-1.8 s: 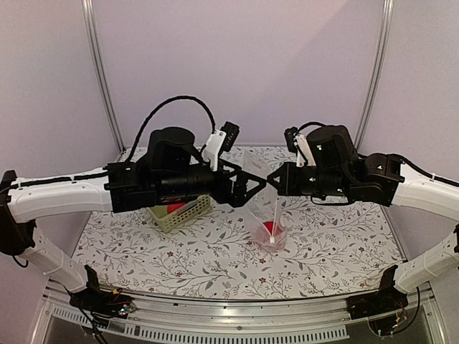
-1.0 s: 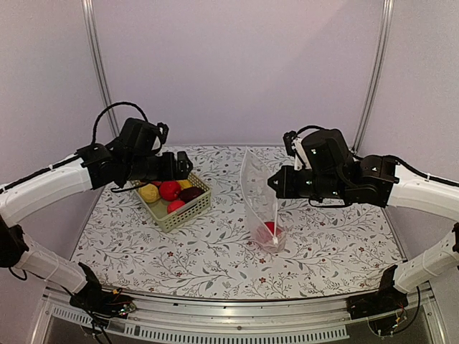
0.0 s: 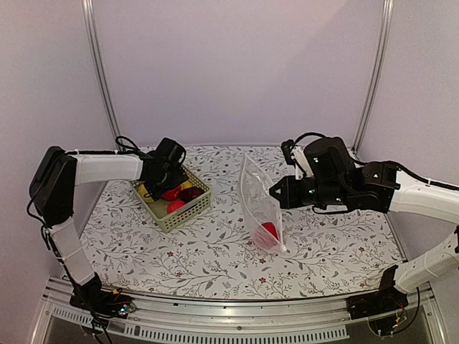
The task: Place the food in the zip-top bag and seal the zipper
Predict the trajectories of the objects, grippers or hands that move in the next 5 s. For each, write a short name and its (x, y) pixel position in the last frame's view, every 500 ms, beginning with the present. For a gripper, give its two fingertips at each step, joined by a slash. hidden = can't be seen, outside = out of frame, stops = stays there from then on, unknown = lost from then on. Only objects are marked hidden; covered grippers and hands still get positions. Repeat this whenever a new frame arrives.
small red fruit: (266, 234) (266, 234) (266, 234) (266, 234) (267, 233) (268, 232) (270, 232) (270, 232) (270, 232) (272, 231) (275, 231)
bright red apple: (171, 191) (170, 191) (169, 191) (165, 185) (157, 172) (162, 161) (198, 154) (234, 159) (254, 166) (252, 178) (256, 194)
robot's left gripper: (159, 191)/(179, 178) (158, 193)/(176, 180) (160, 197)/(177, 186) (158, 190)/(173, 179) (149, 179)/(166, 168) (155, 168)/(172, 160) (194, 155)/(208, 152) (232, 160)/(245, 160) (253, 167)/(267, 168) (247, 179)/(264, 181) (242, 184)/(266, 189)
robot's right gripper: (270, 191)/(270, 191) (270, 190)/(270, 190) (270, 190)/(270, 190) (270, 190)/(270, 190) (274, 187)/(274, 187) (275, 183)/(275, 183) (268, 182)/(268, 182) (267, 183)/(267, 183) (268, 182)/(268, 182) (271, 178)/(271, 178) (271, 178)/(271, 178)

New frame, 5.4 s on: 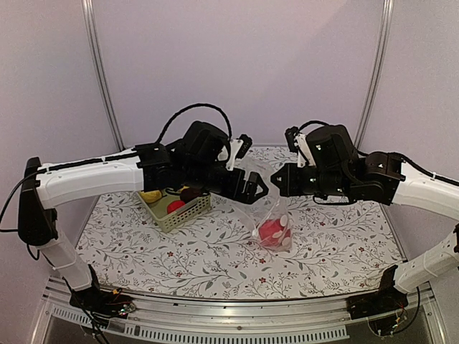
wrinkled red fruit: (176, 209) (176, 209) (176, 209) (176, 209) (176, 209) (173, 210) (167, 212) (166, 212) (162, 202) (160, 177) (191, 161)
robot's left gripper: (241, 185)/(267, 192) (230, 158)/(253, 166) (171, 155)/(198, 153) (154, 192)/(180, 189) (162, 200)/(184, 199) (162, 206)/(183, 206) (158, 204)/(178, 205) (160, 207)/(179, 208) (157, 199)/(173, 199) (148, 169)/(164, 167) (190, 152)/(202, 152)

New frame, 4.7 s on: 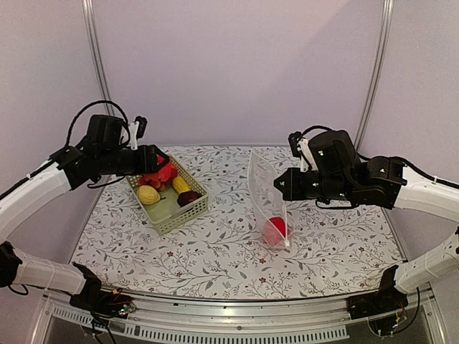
wrinkled red fruit: (160, 168) (207, 157) (257, 173) (256, 187) (269, 208) (264, 212) (263, 214) (267, 214) stops
robot's left gripper: (155, 162)/(169, 160) (206, 145)/(217, 146) (254, 160)/(268, 164) (249, 174)/(267, 181) (245, 172)/(272, 186) (250, 166)/(275, 180) (197, 144)/(221, 145) (160, 176)/(187, 171) (143, 186)/(168, 180) (139, 185)/(159, 183) (146, 187)/(164, 185)
robot's right gripper: (275, 183)/(275, 183) (270, 181)/(270, 181) (268, 181)/(268, 181) (273, 176)/(273, 176) (279, 174)/(279, 174) (281, 174)/(281, 174) (283, 175)/(283, 175) stops

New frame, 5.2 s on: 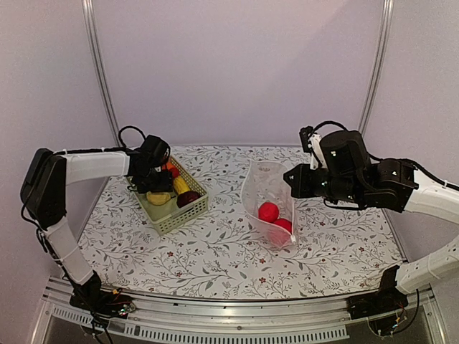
yellow pear: (158, 196) (165, 203) (166, 205) (166, 206) (163, 201) (177, 188) (207, 173) (241, 174) (254, 191) (259, 196) (258, 208)
bunch of red berries: (159, 179) (154, 189) stops
robot's left gripper: (152, 189)/(171, 188) (157, 189)/(178, 189) (153, 198)/(175, 196) (154, 205)/(176, 202) (154, 204)/(173, 201) (149, 188)/(167, 184) (176, 169)/(193, 169) (237, 169)/(252, 173) (246, 183)/(264, 192) (248, 190)/(269, 199) (248, 189)/(275, 198)
robot's right gripper: (285, 177)/(285, 177) (281, 178)/(281, 178) (281, 178)/(281, 178) (281, 178)/(281, 178) (281, 178)/(281, 178) (281, 178)/(281, 178) (278, 178)/(278, 178) (273, 179)/(273, 179) (273, 179)/(273, 179) (273, 179)/(273, 179) (277, 177)/(277, 177)

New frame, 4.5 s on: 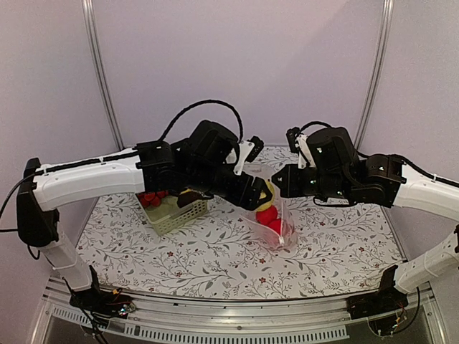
yellow pear: (260, 196) (257, 208) (255, 218) stops
dark red apple: (189, 200) (189, 200) (189, 200) (189, 200) (189, 200) (188, 200) (188, 200) (187, 199) (181, 188) (174, 166) (220, 174)
robot's left gripper: (249, 188)/(271, 198) (248, 189)/(274, 198) (219, 147)/(242, 150) (174, 169)/(196, 163) (171, 190)/(191, 184) (178, 195)/(198, 191) (177, 198)/(197, 194) (178, 197)/(197, 194) (170, 185)/(189, 181) (160, 161)/(179, 158) (214, 157)/(228, 161)

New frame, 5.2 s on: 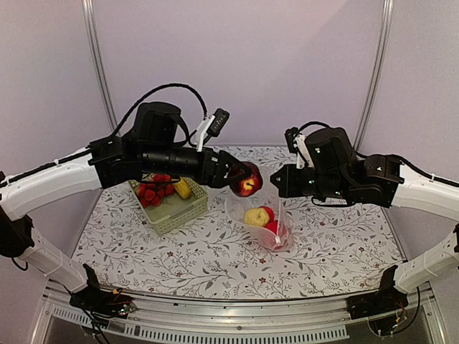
clear zip-top bag: (260, 208) (260, 209) (260, 211) (260, 211) (261, 211) (267, 211) (271, 211) stops
bright red apple: (274, 234) (273, 234) (275, 236) (276, 235) (277, 235) (282, 232) (287, 229) stops
yellow pear: (257, 219) (258, 218) (259, 218) (258, 220) (259, 220) (261, 220) stops
dark red apple: (245, 179) (255, 202) (251, 218) (253, 223) (254, 223) (260, 224) (265, 226) stops
yellow corn cob: (181, 187) (181, 187) (181, 187) (181, 187) (181, 187) (181, 187) (182, 187) (182, 188) (182, 189) (178, 197) (178, 197)
robot's left gripper: (236, 168)/(251, 173) (247, 172)/(270, 182) (243, 174)/(268, 186) (221, 158)/(246, 165) (177, 177)/(198, 173) (174, 181)/(192, 176) (169, 185)/(184, 180) (173, 187)/(187, 183) (175, 188)/(187, 185) (174, 175)/(186, 170) (170, 188)/(186, 186)
robot's right gripper: (272, 179)/(272, 179) (272, 178)/(272, 178) (272, 178)/(272, 178) (273, 178)/(273, 178) (273, 178)/(273, 178) (282, 177)/(282, 177) stops

